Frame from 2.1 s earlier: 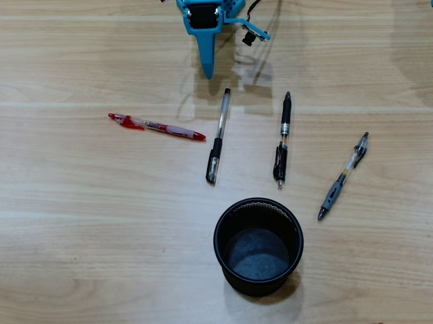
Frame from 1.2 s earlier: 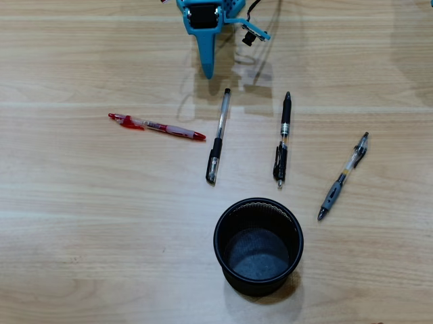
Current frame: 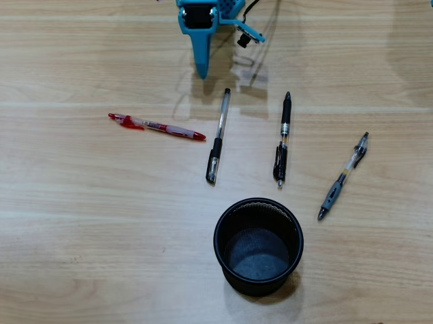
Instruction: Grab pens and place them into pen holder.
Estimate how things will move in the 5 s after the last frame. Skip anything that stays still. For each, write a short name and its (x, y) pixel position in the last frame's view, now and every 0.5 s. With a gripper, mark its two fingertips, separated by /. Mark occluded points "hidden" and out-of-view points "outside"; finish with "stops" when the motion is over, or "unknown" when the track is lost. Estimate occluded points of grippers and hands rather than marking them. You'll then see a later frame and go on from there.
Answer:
red pen: (157, 127) (157, 127) (157, 127) (157, 127) (157, 127) (158, 127) (160, 128) (153, 119) (147, 94) (212, 108) (250, 142)
blue robot gripper: (203, 79)/(204, 76) (186, 76)/(189, 73) (170, 72)/(174, 70) (160, 87)/(166, 83) (151, 120)/(168, 100) (157, 147)/(175, 121) (165, 146)/(174, 132) (158, 135)/(166, 126) (152, 108)/(164, 101) (212, 113)/(228, 103) (248, 142)/(265, 135)

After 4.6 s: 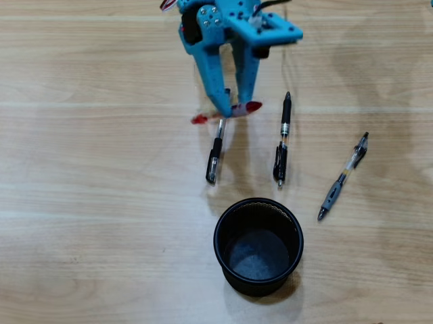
red pen: (228, 113) (255, 149) (282, 185) (278, 220) (268, 245) (256, 260) (239, 253) (256, 260) (255, 259) (259, 260) (255, 259)
blue robot gripper: (227, 115)/(244, 105) (253, 149)/(271, 142) (279, 183)/(298, 179) (268, 212)/(294, 205) (253, 178)/(271, 174) (239, 132)/(246, 131) (226, 101)/(232, 100) (215, 99)/(228, 98) (207, 113)/(229, 110) (201, 123)/(231, 120) (206, 124)/(236, 123)

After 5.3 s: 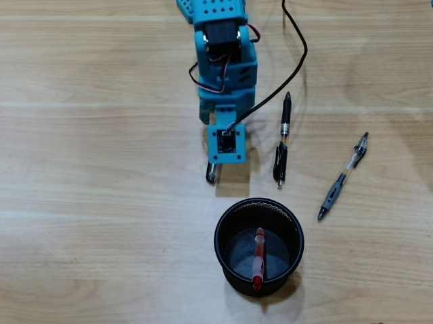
clear pen with black cap: (219, 136) (219, 136) (227, 136) (232, 133) (235, 119) (272, 135) (279, 185) (271, 220) (262, 255) (265, 263) (265, 263)
blue robot gripper: (206, 124)/(236, 126) (208, 138)/(237, 136) (220, 137)/(237, 136) (227, 135)/(237, 135) (229, 126)/(242, 126) (265, 145)/(283, 140) (269, 196)/(287, 192) (266, 206)/(287, 202) (263, 217)/(287, 211) (275, 180)/(296, 174) (273, 133)/(280, 133)

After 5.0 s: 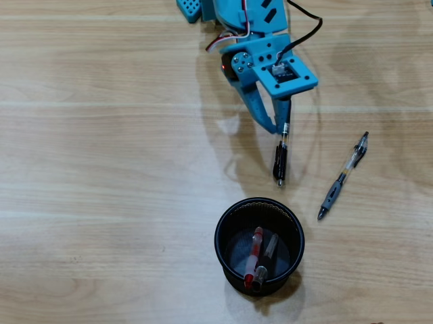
black retractable pen: (283, 140) (283, 140) (283, 140) (283, 140) (283, 140) (284, 140) (288, 139) (296, 134) (298, 134) (295, 138) (292, 141)
blue robot gripper: (273, 133)/(280, 133) (297, 90)/(304, 88) (293, 100)/(308, 97) (279, 109)/(308, 105) (274, 104)/(305, 103) (276, 124)/(306, 124) (283, 137)/(306, 136) (291, 137)/(305, 135) (291, 141)/(304, 139) (285, 149)/(302, 146) (279, 158)/(299, 153)

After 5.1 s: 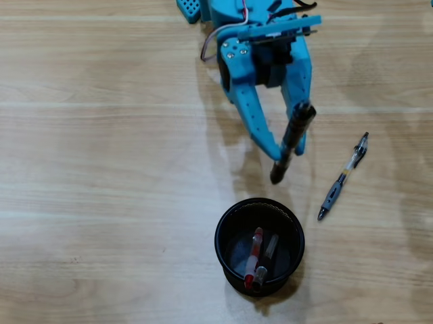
red pen: (254, 257) (254, 257) (251, 256) (247, 255) stops
clear pen with black cap: (265, 263) (265, 263) (261, 261) (258, 259) (254, 257) stops
black retractable pen: (292, 142) (281, 219) (276, 233) (271, 248) (265, 263) stops
pen with grey grip: (344, 176) (344, 176) (344, 176) (344, 176) (344, 176) (344, 176) (344, 176) (344, 176) (348, 176) (360, 177) (332, 173)
blue robot gripper: (278, 159)/(299, 154) (271, 229)/(290, 225) (305, 200)/(321, 197) (340, 172)/(352, 170) (375, 143)/(384, 142) (352, 140)/(363, 138) (340, 155)/(359, 153) (334, 170)/(362, 163) (338, 177)/(364, 169) (354, 171)/(364, 169) (326, 171)/(337, 169)

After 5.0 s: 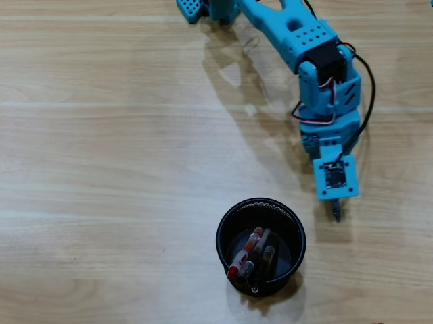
pen with grey grip: (332, 173) (304, 161) (314, 148) (301, 187) (279, 231) (273, 254) (282, 257) stops
blue robot gripper: (326, 171)/(337, 169) (293, 161)/(309, 157) (294, 153)/(312, 146) (285, 196)/(304, 188) (266, 235)/(289, 228) (258, 226)/(284, 220) (263, 174)/(273, 173) (230, 77)/(236, 77) (211, 34)/(215, 33) (211, 57)/(214, 55) (215, 82)/(218, 79)

